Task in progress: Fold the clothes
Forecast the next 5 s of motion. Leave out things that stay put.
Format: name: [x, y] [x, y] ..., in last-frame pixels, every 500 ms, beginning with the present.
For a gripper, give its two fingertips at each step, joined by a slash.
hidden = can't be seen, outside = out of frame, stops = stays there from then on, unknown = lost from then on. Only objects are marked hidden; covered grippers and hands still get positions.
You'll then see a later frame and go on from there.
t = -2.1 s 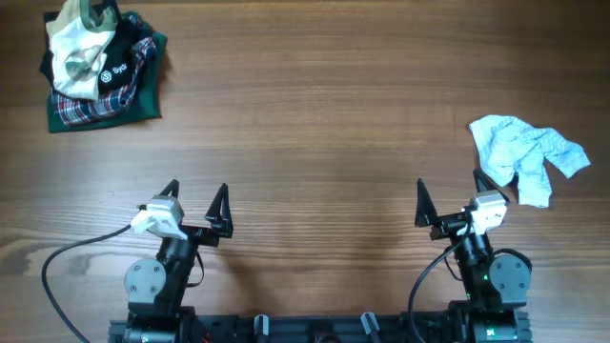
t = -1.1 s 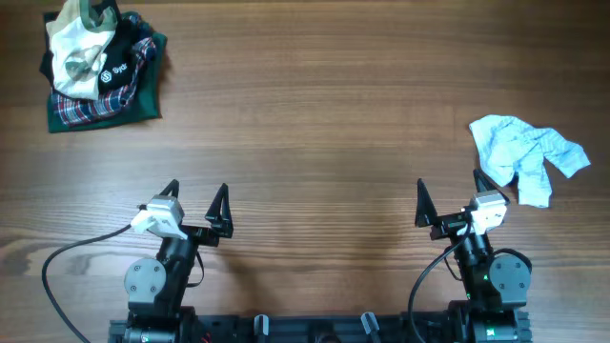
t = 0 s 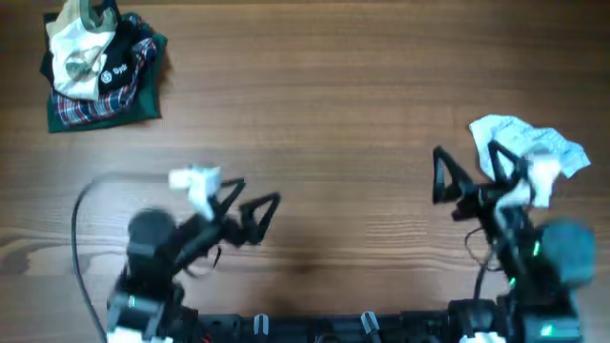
light blue striped baby pants: [525, 154] [525, 154] [525, 154] [525, 154] [506, 151] [417, 134] [346, 124] [343, 135] [338, 132] [338, 131] [335, 145]
robot's left gripper: [244, 181]/[276, 195] [307, 162]/[346, 180] [308, 162]/[347, 179] [307, 163]/[347, 179] [304, 162]/[342, 177] [260, 148]/[297, 156] [305, 141]/[339, 161] [293, 115]/[327, 131] [303, 98]/[305, 98] [303, 95]/[303, 95] [289, 133]/[289, 133]
robot's right gripper: [438, 149]/[487, 144] [407, 117]/[451, 113] [477, 140]/[503, 164] [479, 140]/[502, 162] [464, 146]/[464, 147] [386, 99]/[386, 99] [361, 100]/[361, 100] [361, 109]/[361, 108] [361, 110]/[361, 109] [384, 111]/[384, 111] [392, 131]/[393, 131]

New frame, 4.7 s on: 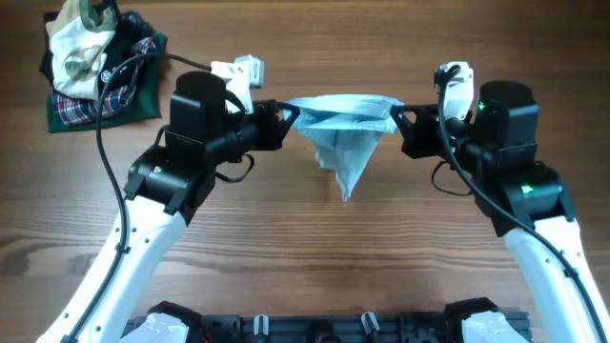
light blue striped baby pants: [344, 131] [328, 155] [313, 178] [325, 156] [332, 143] [332, 143] [334, 145] [348, 146] [367, 144] [366, 143] [321, 141]
robot's left gripper: [296, 109]/[296, 109] [280, 138]/[280, 138] [260, 162]/[260, 162] [268, 118]/[295, 112] [273, 165]/[303, 161] [248, 147]/[266, 139] [236, 148]/[265, 135] [228, 148]/[259, 133] [217, 145]/[248, 128] [189, 152]/[223, 136] [155, 149]/[188, 127]
robot's right gripper: [394, 110]/[395, 110] [378, 144]/[379, 144] [358, 149]/[358, 149] [349, 82]/[366, 81] [343, 144]/[373, 143] [336, 181]/[337, 181] [360, 202]/[360, 202] [415, 165]/[415, 165] [378, 119]/[386, 122] [351, 136]/[351, 136] [264, 120]/[303, 119]

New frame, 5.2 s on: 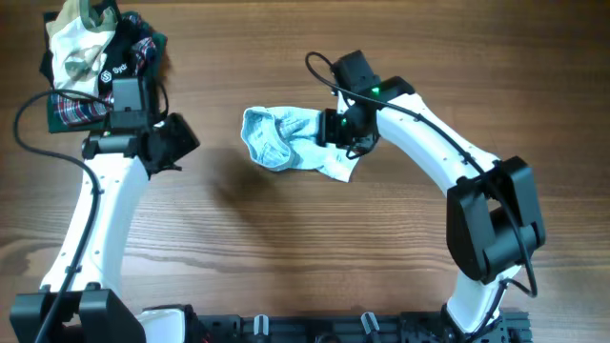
light blue striped baby pants: [299, 140] [303, 140] [303, 140] [303, 140] [302, 140] [291, 139] [293, 147] [300, 154] stops
robot's left gripper: [166, 151]/[190, 135] [257, 137]/[257, 137] [287, 159]/[297, 153] [288, 152]/[288, 152] [291, 155]/[292, 155] [236, 152]/[236, 152] [218, 163]/[227, 158] [243, 178]/[243, 178] [214, 169]/[246, 160] [247, 124]/[247, 124] [261, 133]/[261, 133]
robot's right gripper: [314, 140]/[340, 143] [333, 166]/[333, 166] [331, 163]/[332, 163] [331, 163]/[331, 163] [331, 163]/[331, 163] [331, 163]/[331, 163] [334, 165]/[346, 166] [353, 179]/[359, 180] [350, 131]/[373, 131] [353, 120]/[353, 120] [348, 133]/[349, 133]

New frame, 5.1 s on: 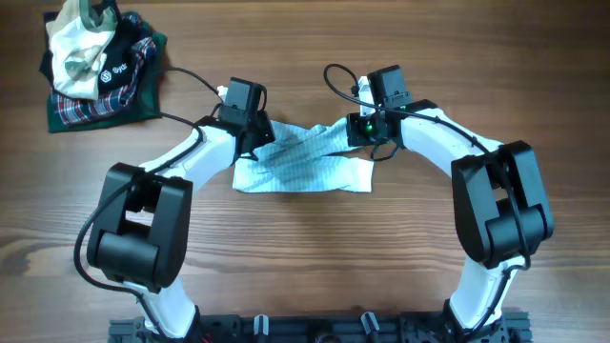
light blue striped baby pants: [298, 157] [305, 150] [300, 153] [298, 153] [298, 153] [298, 153] [298, 153] [298, 154] [299, 164] [303, 178] [306, 189]
robot's left gripper: [258, 132]/[258, 132] [253, 125]/[253, 125] [221, 140]/[250, 130] [239, 198]/[271, 177] [270, 212]/[276, 183] [252, 214]/[255, 189] [246, 202]/[247, 178] [245, 201]/[245, 199] [245, 203]/[245, 202] [235, 215]/[235, 215] [236, 223]/[236, 223]
robot's right gripper: [350, 132]/[350, 132] [358, 120]/[372, 120] [353, 127]/[395, 127] [369, 163]/[414, 179] [353, 152]/[378, 174] [357, 154]/[374, 180] [355, 167]/[369, 188] [357, 173]/[358, 174] [361, 178]/[361, 178] [371, 191]/[372, 191] [377, 188]/[377, 188]

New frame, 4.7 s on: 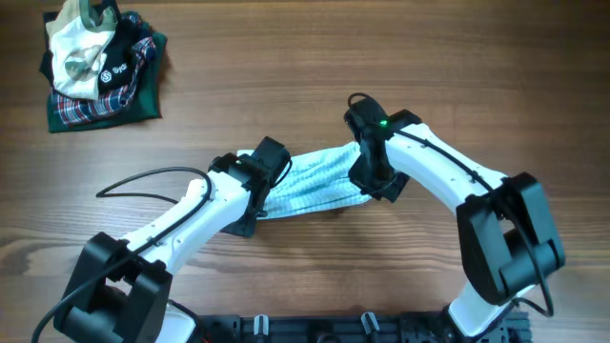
light blue striped baby pants: [305, 183] [306, 194] [310, 201] [313, 200] [315, 193] stops
robot's left gripper: [236, 217]/[236, 216] [231, 225]/[231, 224] [231, 216]/[231, 216] [237, 199]/[237, 199] [243, 187]/[243, 187] [240, 187]/[244, 174] [230, 174]/[247, 152] [244, 203]/[244, 203] [252, 198]/[252, 198] [257, 195]/[258, 195] [257, 194]/[257, 194]
robot's right gripper: [373, 193]/[373, 193] [382, 192]/[382, 192] [386, 215]/[387, 215] [377, 205]/[377, 205] [377, 193]/[378, 194] [367, 172]/[396, 192] [362, 169]/[396, 183] [379, 195]/[379, 195] [367, 205]/[367, 205] [370, 217]/[372, 218] [370, 220]/[384, 226]

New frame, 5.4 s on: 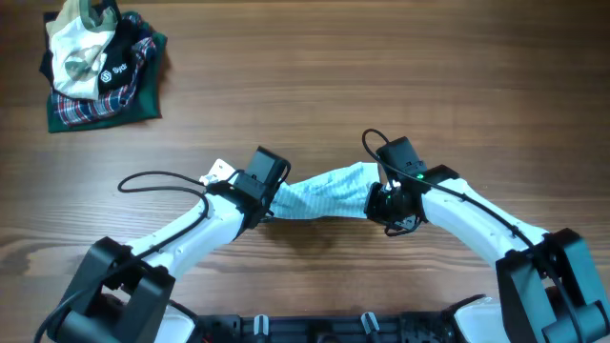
light blue striped baby pants: [318, 194] [318, 193] [319, 190] [319, 187] [318, 185] [316, 186] [315, 188] [305, 189] [301, 190] stops
robot's left gripper: [257, 194]/[257, 194] [257, 194]/[257, 194] [257, 194]/[257, 194] [257, 194]/[257, 194] [257, 194]/[257, 194] [257, 194]/[257, 194] [249, 199]/[254, 190] [229, 209]/[254, 176] [226, 223]/[250, 196] stops
robot's right gripper: [370, 214]/[378, 217] [374, 210]/[374, 211] [386, 194]/[386, 195] [386, 184]/[386, 184] [376, 172]/[376, 172] [378, 133]/[384, 162] [358, 149]/[388, 155] [359, 166]/[378, 168] [365, 173]/[389, 174] [359, 178]/[380, 180] [348, 183]/[360, 184]

